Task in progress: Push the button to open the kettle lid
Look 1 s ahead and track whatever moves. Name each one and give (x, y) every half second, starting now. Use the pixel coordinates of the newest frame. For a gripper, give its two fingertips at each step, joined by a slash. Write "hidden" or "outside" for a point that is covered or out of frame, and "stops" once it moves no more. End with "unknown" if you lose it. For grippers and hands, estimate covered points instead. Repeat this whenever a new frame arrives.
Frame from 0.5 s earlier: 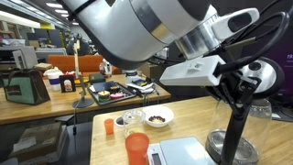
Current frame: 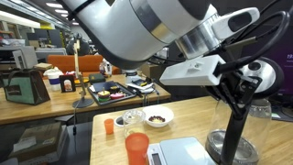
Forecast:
black robot gripper: (242, 118)/(232, 111) (248, 111)/(225, 101) (244, 110)/(220, 99)

